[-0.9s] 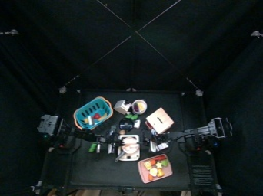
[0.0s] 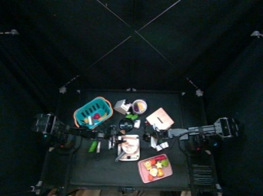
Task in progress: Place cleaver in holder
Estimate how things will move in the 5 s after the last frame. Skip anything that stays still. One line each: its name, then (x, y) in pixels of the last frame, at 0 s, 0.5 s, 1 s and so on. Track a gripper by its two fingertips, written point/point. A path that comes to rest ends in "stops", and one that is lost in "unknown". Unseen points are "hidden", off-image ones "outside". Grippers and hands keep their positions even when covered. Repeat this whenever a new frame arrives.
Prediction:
toy cleaver: (132, 137) (132, 131) (131, 121) (127, 112) (124, 111) (122, 111) stops
robot's left gripper: (126, 135)/(126, 144) (120, 123)/(120, 132) (111, 119)/(112, 127) (109, 120)/(110, 128) stops
robot's right gripper: (141, 140)/(142, 137) (142, 135)/(143, 132) (139, 124)/(141, 122) (137, 114)/(139, 111) (137, 112)/(139, 109) (137, 112)/(138, 109) (136, 111)/(138, 109) (136, 112)/(137, 110) (136, 113)/(137, 111) (134, 114)/(136, 111) (132, 113)/(134, 110)

